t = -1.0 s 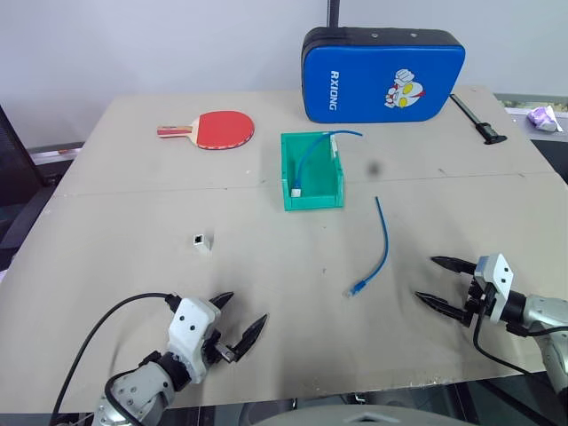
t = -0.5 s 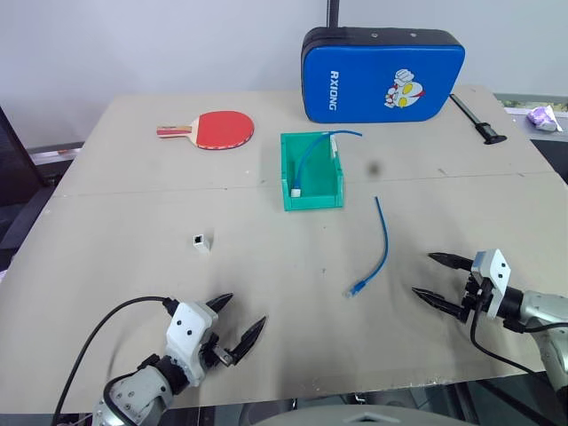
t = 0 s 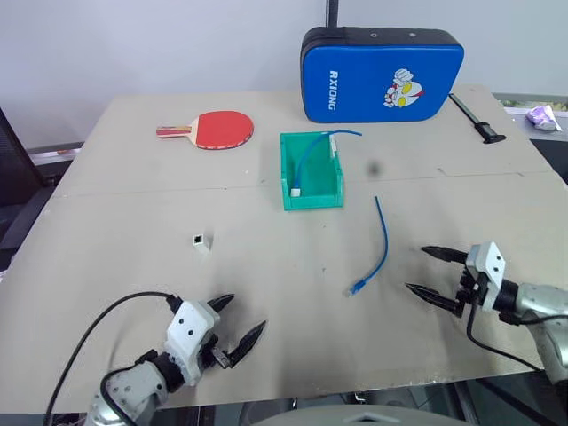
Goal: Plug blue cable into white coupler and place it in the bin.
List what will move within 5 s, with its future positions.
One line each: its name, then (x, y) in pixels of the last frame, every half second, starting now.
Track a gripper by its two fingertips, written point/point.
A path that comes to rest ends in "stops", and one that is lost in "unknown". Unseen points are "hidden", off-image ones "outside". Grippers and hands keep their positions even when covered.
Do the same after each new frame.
blue network cable: (384, 253) (385, 253) (390, 255) (367, 251) (370, 251) (370, 251) (373, 248) (378, 235) (378, 220) (381, 215) (387, 202)
left gripper: (235, 295)/(267, 320) (260, 280)/(272, 330) (263, 280)/(267, 336) (254, 278)/(262, 330) (251, 261)/(263, 310) (298, 236)/(305, 275) (318, 248)/(319, 255) (332, 248)/(334, 254) (341, 242)/(344, 244) (345, 238)/(349, 242) (324, 232)/(336, 247)
right gripper: (421, 248)/(405, 284) (372, 248)/(374, 287) (362, 278)/(364, 282) (328, 246)/(331, 251) (321, 221)/(325, 248) (387, 248)/(377, 287) (405, 257)/(385, 289) (383, 270)/(367, 299) (361, 226)/(353, 237) (349, 225)/(345, 230) (350, 214)/(346, 219)

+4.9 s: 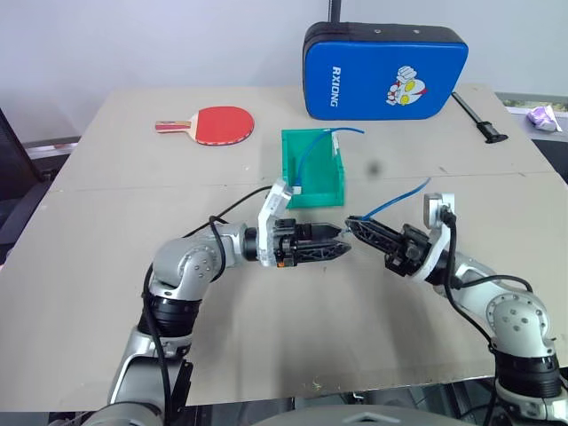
blue network cable: (385, 205) (392, 189) (396, 177) (393, 179) (351, 141) (346, 141) (340, 142) (332, 142) (324, 141) (329, 144) (339, 147)
white coupler: hidden hidden (204, 240) (205, 239) (272, 194) (274, 196) (274, 197) hidden hidden (278, 199) (285, 198)
left gripper: (343, 230)/(351, 247) (252, 240)/(275, 246) (185, 245)/(218, 242) (201, 236)/(215, 233) (268, 189)/(281, 191) (270, 190)/(284, 195) (271, 192)/(285, 197) (273, 194)/(287, 199) (275, 197)/(288, 201) (274, 195)/(287, 201) (267, 189)/(295, 204)
right gripper: (349, 217)/(345, 222) (354, 201)/(350, 206) (356, 189)/(352, 194) (350, 193)/(345, 199) (285, 170)/(279, 178) (280, 174)/(274, 182) (277, 178)/(273, 187) (278, 183)/(274, 191) (279, 187)/(275, 195) (279, 184)/(274, 192) (286, 180)/(280, 189)

